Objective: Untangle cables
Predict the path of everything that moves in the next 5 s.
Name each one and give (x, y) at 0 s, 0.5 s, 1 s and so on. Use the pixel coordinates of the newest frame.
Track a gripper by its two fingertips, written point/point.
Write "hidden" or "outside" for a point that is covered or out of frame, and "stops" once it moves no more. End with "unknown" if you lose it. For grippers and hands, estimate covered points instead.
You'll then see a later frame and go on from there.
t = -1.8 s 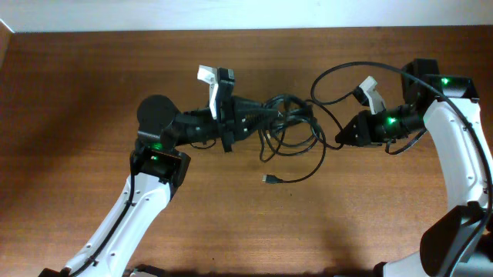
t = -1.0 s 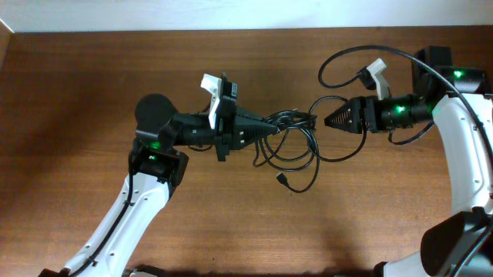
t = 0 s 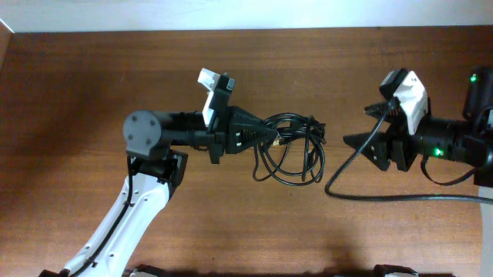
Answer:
black cable with gold plugs: (291, 144) (301, 155) (308, 158) (317, 158) (302, 157) (292, 146) (289, 134) (297, 119) (246, 119) (287, 136) (287, 134)
black cable: (293, 146) (303, 158) (310, 160) (321, 160) (309, 159) (300, 148) (295, 136) (293, 121) (245, 120) (288, 138) (289, 136)
black cable with silver plugs: (293, 152) (303, 163) (311, 167) (322, 170) (312, 169) (303, 157) (300, 145) (307, 129) (246, 125) (290, 142) (294, 138)
robot's left gripper: (275, 131)/(275, 131) (287, 140)/(287, 140) (282, 116)/(279, 141) (268, 116)/(262, 158) (278, 113)/(272, 149) (287, 137)/(287, 137) (264, 106)/(264, 106) (235, 91)/(235, 91) (237, 101)/(237, 101) (269, 116)/(269, 116) (288, 117)/(288, 117)
robot's right gripper: (346, 139)/(363, 112) (336, 146)/(345, 118) (337, 139)/(337, 139) (341, 145)/(341, 145) (331, 150)/(331, 150) (331, 152)/(331, 152) (346, 147)/(346, 147) (375, 136)/(375, 135) (366, 137)/(400, 130) (349, 147)/(372, 130) (332, 148)/(344, 135)

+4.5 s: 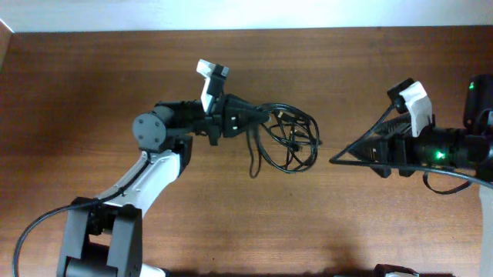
black cable with gold plugs: (287, 136) (287, 134) (287, 131) (288, 129) (296, 125) (336, 142) (366, 173) (317, 181) (302, 184) (300, 186) (297, 176)
black cable: (288, 138) (289, 136) (290, 134) (292, 132) (295, 130) (335, 147) (368, 175) (314, 184) (300, 188) (298, 190) (294, 183)
black cable with silver plugs: (290, 142) (294, 138) (298, 135) (303, 131) (311, 127) (338, 148) (352, 188) (311, 201) (296, 208) (293, 211) (291, 212)
robot's left gripper: (269, 116)/(269, 116) (288, 117)/(288, 117) (272, 102)/(272, 102) (245, 100)/(245, 100) (223, 101)/(223, 101) (203, 126)/(204, 124) (225, 101)/(238, 104) (281, 119)/(292, 138) (294, 138)/(300, 164) (298, 142)/(294, 179) (299, 160)/(299, 160)
robot's right gripper: (349, 147)/(372, 130) (332, 148)/(344, 135) (335, 139)/(335, 139) (354, 133)/(354, 133) (405, 120)/(405, 120) (440, 120)/(440, 120) (424, 126)/(424, 125) (334, 154)/(334, 154) (323, 159)/(323, 159) stops

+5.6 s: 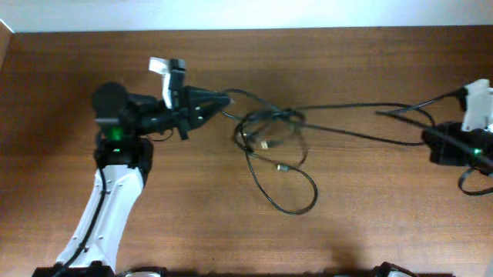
black cable with gold plugs: (308, 123) (221, 113) (263, 101) (283, 106) (280, 109) (291, 115) (280, 104) (294, 115) (275, 114) (255, 113) (235, 112)
black cable: (277, 135) (221, 125) (252, 118) (273, 127) (274, 131) (294, 138) (281, 127) (294, 136) (276, 133) (257, 130) (239, 127)
black cable with silver plugs: (277, 168) (234, 143) (253, 148) (272, 164) (276, 163) (300, 152) (291, 146) (297, 151) (292, 147) (288, 144) (283, 141)
robot's left gripper: (228, 98)/(228, 98) (173, 86)/(173, 86) (236, 98)/(236, 98) (270, 101)/(270, 101) (282, 103)/(282, 103) (296, 106)/(296, 106) (274, 94)/(274, 94) (292, 100)/(292, 100) (317, 102)/(317, 102) (304, 96)/(304, 96) (257, 68)/(257, 68)
robot's right gripper: (425, 135)/(425, 135) (417, 134)/(442, 137) (335, 170)/(354, 144) (286, 175)/(295, 144) (278, 125)/(305, 108) (284, 109)/(314, 102) (307, 120)/(321, 109) (304, 118)/(310, 102) (296, 118)/(309, 103) (337, 103)/(360, 101) (360, 102)/(384, 105)

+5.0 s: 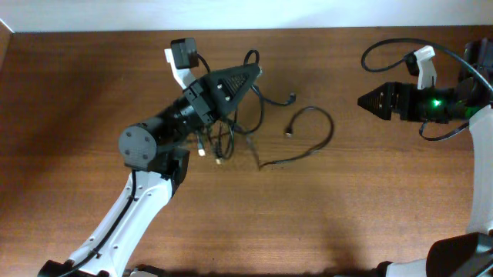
black cable with gold plugs: (235, 112) (269, 134) (268, 129) (283, 121) (286, 128) (281, 107) (260, 97) (199, 117) (130, 143) (62, 169) (53, 171)
black cable: (239, 127) (276, 142) (279, 140) (289, 138) (287, 160) (263, 161) (258, 158) stops
black cable with silver plugs: (283, 141) (286, 142) (288, 141) (297, 143) (294, 167) (291, 167) stops
robot's left gripper: (257, 68)/(257, 68) (251, 105)/(262, 92) (196, 148)/(229, 134) (244, 152)/(244, 152) (279, 124)/(279, 124) (256, 75)/(256, 75) (227, 62)/(227, 62) (204, 70)/(204, 70) (50, 77)/(51, 77) outside (53, 143)/(72, 116)
robot's right gripper: (360, 102)/(384, 105) (359, 104)/(383, 108) (359, 105)/(384, 109) (364, 106)/(382, 108) (321, 116)/(339, 113) (316, 129)/(339, 125) (329, 111)/(355, 116) (334, 104)/(359, 111) (337, 106)/(363, 113) stops

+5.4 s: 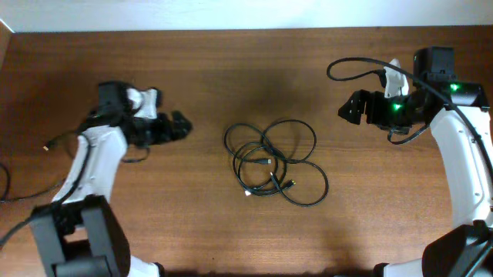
black cable: (258, 158) (258, 158) (269, 163) (272, 164) (283, 112) (283, 108) (307, 96) (266, 88) (237, 76) (214, 77) (196, 99)
black cable with silver plugs: (291, 164) (291, 164) (297, 167) (299, 170) (299, 146) (283, 162) (314, 152) (287, 178) (277, 162) (267, 158) (258, 166)
robot's left gripper: (163, 135)/(191, 127) (232, 163)/(259, 169) (249, 168)/(249, 168) (256, 162)/(256, 162) (269, 100)/(269, 100) (256, 82)/(256, 82) (274, 70)/(274, 70) (229, 42)/(229, 42) (191, 12)/(191, 12) outside (172, 58)/(172, 58)
robot's right gripper: (340, 113)/(371, 121) (340, 117)/(371, 125) (340, 118)/(371, 126) (340, 118)/(371, 126) (339, 119)/(370, 128) (325, 120)/(347, 121) (301, 130)/(319, 122) (329, 130)/(361, 128) (313, 123)/(322, 112) (276, 148)/(286, 125) (305, 129)/(330, 117)

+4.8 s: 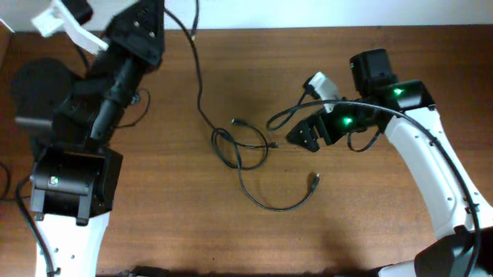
black cable: (206, 88) (179, 115) (155, 142) (151, 149) (147, 154) (142, 155) (159, 149) (178, 116) (189, 72) (206, 56) (213, 65)
black cable with silver plugs: (260, 166) (254, 165) (247, 165) (245, 166) (244, 166) (243, 167) (243, 167) (243, 162) (244, 154) stops
robot's left gripper: outside (140, 61)/(140, 61) (67, 59)/(67, 59) (76, 74)/(76, 74) (74, 79)/(74, 79) (113, 100)/(113, 100) (93, 106)/(93, 106) (132, 63)/(132, 63) outside outside outside
robot's right gripper: (290, 138)/(312, 122) (305, 129)/(331, 117) (305, 129)/(331, 117) (305, 129)/(331, 117) (305, 129)/(331, 117) (305, 129)/(331, 117) (294, 132)/(317, 118) (259, 156)/(281, 142) (262, 152)/(284, 139) (237, 132)/(263, 132) (230, 131)/(240, 133)

